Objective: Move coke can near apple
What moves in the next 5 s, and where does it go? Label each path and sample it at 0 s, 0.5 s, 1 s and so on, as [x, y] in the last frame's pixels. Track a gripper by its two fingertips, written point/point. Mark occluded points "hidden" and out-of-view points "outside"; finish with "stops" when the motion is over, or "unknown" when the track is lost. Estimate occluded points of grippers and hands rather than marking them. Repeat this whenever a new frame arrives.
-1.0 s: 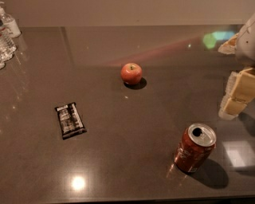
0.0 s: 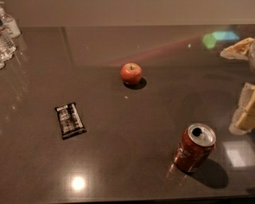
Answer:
red coke can: [195, 148] [195, 148] [195, 148] [195, 148] [195, 148] [195, 151] [194, 155] [197, 145] [199, 126] [191, 107] [182, 88]
robot gripper: [222, 54]/[234, 131] [216, 69]/[238, 151] [208, 85]/[234, 170] [199, 99]/[226, 186] [191, 108]/[219, 197] [186, 120]/[205, 183] [182, 131]/[191, 170] [184, 123]/[191, 157] [189, 106]/[193, 135] [183, 88]/[184, 114] [177, 69]/[175, 92]

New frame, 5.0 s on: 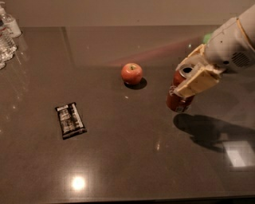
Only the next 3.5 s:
red coke can: [182, 88] [173, 84] [163, 80] [156, 78] [153, 77] stops
robot gripper: [177, 69]/[175, 92] [168, 65]/[165, 87] [159, 61]/[155, 82] [152, 58]/[147, 78] [149, 58]/[143, 78] [148, 57]/[142, 76] [148, 56]/[141, 79] [148, 54]/[141, 83]

